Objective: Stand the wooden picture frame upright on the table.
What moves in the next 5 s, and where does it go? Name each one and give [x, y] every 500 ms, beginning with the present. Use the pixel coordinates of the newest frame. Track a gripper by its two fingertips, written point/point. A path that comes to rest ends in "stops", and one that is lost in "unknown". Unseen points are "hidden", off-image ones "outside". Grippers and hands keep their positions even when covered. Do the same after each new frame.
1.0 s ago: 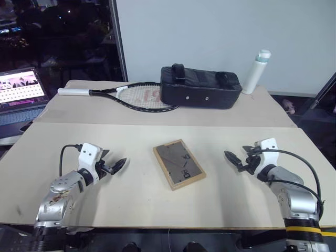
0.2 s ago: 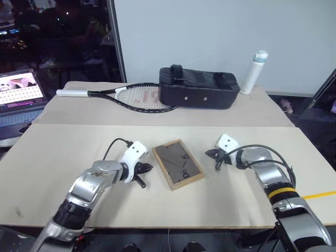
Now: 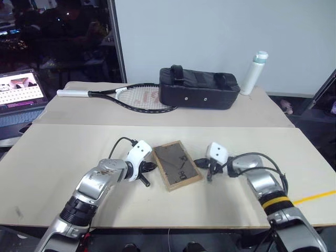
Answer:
wooden picture frame: [177, 165] [162, 174] [163, 174] [169, 175] [171, 177] [152, 148] [153, 151] [157, 151] [161, 149] [158, 148] [154, 146]
left gripper: [157, 166]/[154, 165] [140, 174]/[138, 173] [132, 170]/[129, 172] [162, 181]/[156, 184] [165, 188]/[160, 191] [146, 162]/[143, 164] [146, 164]/[143, 166] [149, 162]/[146, 164] [151, 159]/[147, 163] [146, 157]/[143, 163] [141, 155]/[138, 163]
right gripper: [194, 161]/[196, 161] [182, 177]/[183, 175] [191, 167]/[193, 166] [186, 173]/[187, 171] [185, 173]/[187, 172] [200, 154]/[202, 153] [168, 155]/[170, 139] [157, 164]/[161, 142] [158, 165]/[163, 137] [162, 151]/[166, 124] [167, 137]/[168, 111]

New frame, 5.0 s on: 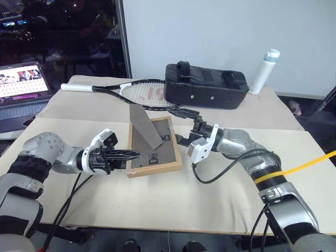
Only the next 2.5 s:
wooden picture frame: [154, 146] [151, 149] [160, 131] [170, 128] [168, 134] [167, 139]
left gripper: [141, 155]/[138, 163] [138, 160]/[135, 166] [123, 144]/[124, 148] [127, 160]/[125, 160] [132, 167]/[128, 165] [135, 174]/[131, 170]
right gripper: [167, 137]/[168, 111] [163, 140]/[161, 129] [170, 134]/[171, 124] [176, 142]/[177, 135] [174, 148]/[177, 144] [173, 152]/[176, 150]

